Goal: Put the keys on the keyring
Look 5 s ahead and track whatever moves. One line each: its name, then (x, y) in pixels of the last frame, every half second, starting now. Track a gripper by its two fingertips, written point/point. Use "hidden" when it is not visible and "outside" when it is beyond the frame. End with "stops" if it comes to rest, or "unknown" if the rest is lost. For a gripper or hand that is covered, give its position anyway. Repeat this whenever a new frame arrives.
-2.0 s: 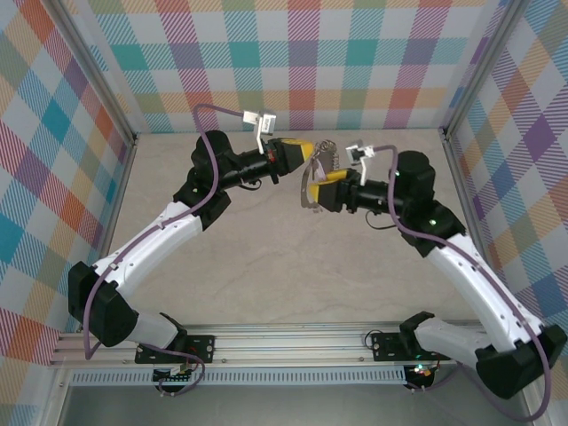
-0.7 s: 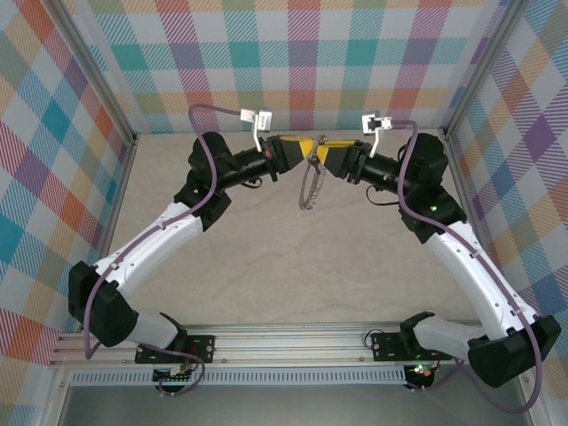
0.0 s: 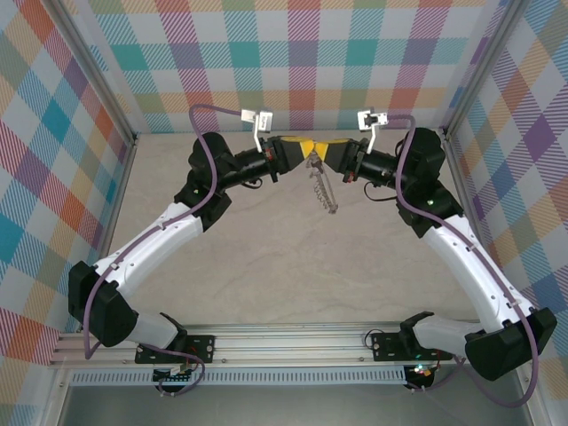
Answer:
metal plate with keyrings: (321, 181) (298, 167) (306, 183) (308, 192) (307, 198) (309, 199) (321, 186) (320, 186) (316, 195) (313, 189) (318, 191)
key with purple tag: (314, 163) (316, 158) (313, 171) (312, 178) (311, 180) (313, 181) (320, 178) (320, 174) (321, 176) (322, 173) (325, 172)
robot's left gripper: (313, 144)/(313, 144) (307, 139)/(314, 148) (303, 147)/(307, 158) (308, 160)/(310, 170) (311, 159)/(312, 164) (314, 161)/(314, 161) (320, 159)/(320, 160) (319, 155)/(319, 155) (319, 158)/(319, 158) (319, 156)/(319, 156) (319, 153)/(319, 153)
robot's right gripper: (317, 146)/(317, 146) (318, 141)/(318, 141) (318, 158)/(318, 158) (316, 162)/(316, 162) (314, 162)/(314, 162) (315, 160)/(315, 160) (337, 158)/(342, 154) (333, 172)/(343, 167) (319, 178)/(329, 170) (315, 178)/(319, 175) (320, 177)/(321, 177)

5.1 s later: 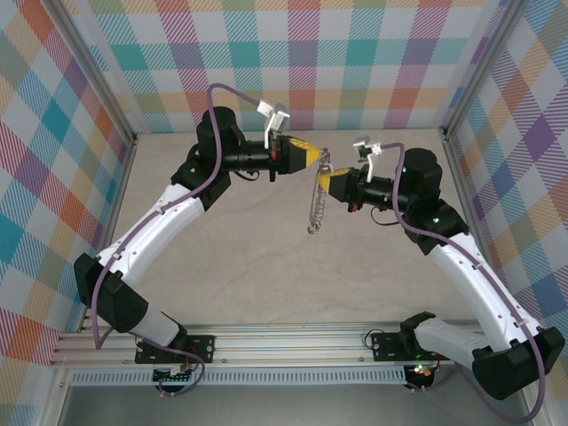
metal plate with keyrings: (319, 192) (317, 191) (315, 191) (314, 192) (313, 195) (315, 189) (311, 193) (297, 185) (286, 177) (293, 199) (298, 209)
key with purple tag: (326, 172) (325, 170) (325, 168) (325, 168) (325, 168) (326, 167) (322, 170) (302, 164) (296, 176) (314, 220) (315, 240)
robot's left gripper: (319, 153)/(319, 154) (317, 155)/(317, 156) (316, 163)/(316, 163) (315, 162)/(315, 162) (315, 162)/(315, 162) (316, 162)/(316, 162) (310, 152)/(317, 162) (266, 139)/(284, 146) (253, 140)/(272, 146) (254, 151)/(273, 155) (251, 159)/(274, 163)
robot's right gripper: (322, 178)/(322, 178) (322, 177)/(323, 177) (322, 175)/(322, 175) (320, 183)/(321, 183) (320, 182)/(320, 181) (322, 175)/(323, 175) (318, 172)/(318, 172) (301, 167)/(302, 167) (295, 177)/(296, 177) (312, 224)/(312, 224) (308, 231)/(325, 234)

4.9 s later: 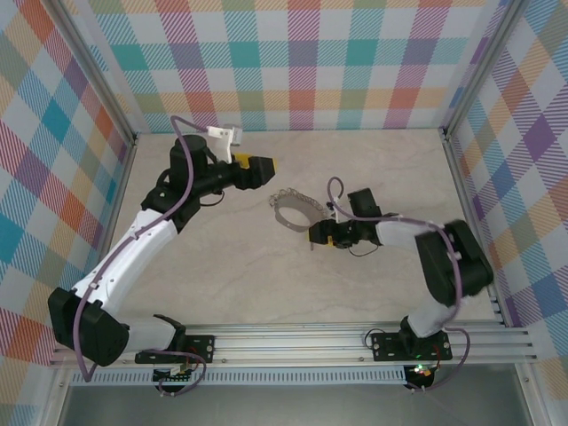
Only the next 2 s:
robot's left gripper: (253, 158)/(275, 161) (218, 168)/(248, 172) (176, 210)/(209, 208) (183, 217)/(213, 216) (184, 210)/(213, 209)
robot's right gripper: (308, 237)/(319, 240) (353, 187)/(382, 191) (387, 199)/(419, 206) (393, 208)/(423, 216) (381, 202)/(411, 205)

